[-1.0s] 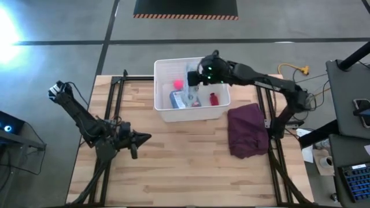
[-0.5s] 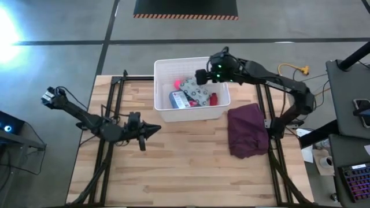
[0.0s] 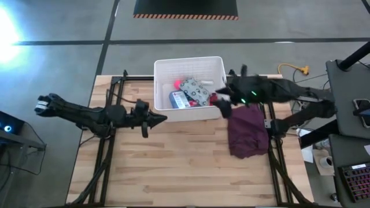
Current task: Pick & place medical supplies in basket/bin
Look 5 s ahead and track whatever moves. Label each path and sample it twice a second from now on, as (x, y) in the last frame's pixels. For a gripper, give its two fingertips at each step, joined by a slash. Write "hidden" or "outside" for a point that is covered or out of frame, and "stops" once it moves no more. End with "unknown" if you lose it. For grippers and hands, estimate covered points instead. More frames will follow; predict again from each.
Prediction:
robot's left gripper: (166, 117)/(166, 117) (165, 113)/(165, 113) (177, 120)/(177, 120) (153, 109)/(153, 109) (143, 115)/(143, 115) (144, 112)/(144, 112) (144, 113)/(144, 113) (145, 115)/(145, 115) stops
robot's right gripper: (209, 100)/(215, 91) (243, 118)/(245, 109) (236, 133)/(232, 124) (253, 125)/(247, 115) (249, 120)/(246, 110) (239, 126)/(236, 116) (237, 129)/(234, 119) (236, 128)/(234, 118) (235, 121)/(234, 112) stops

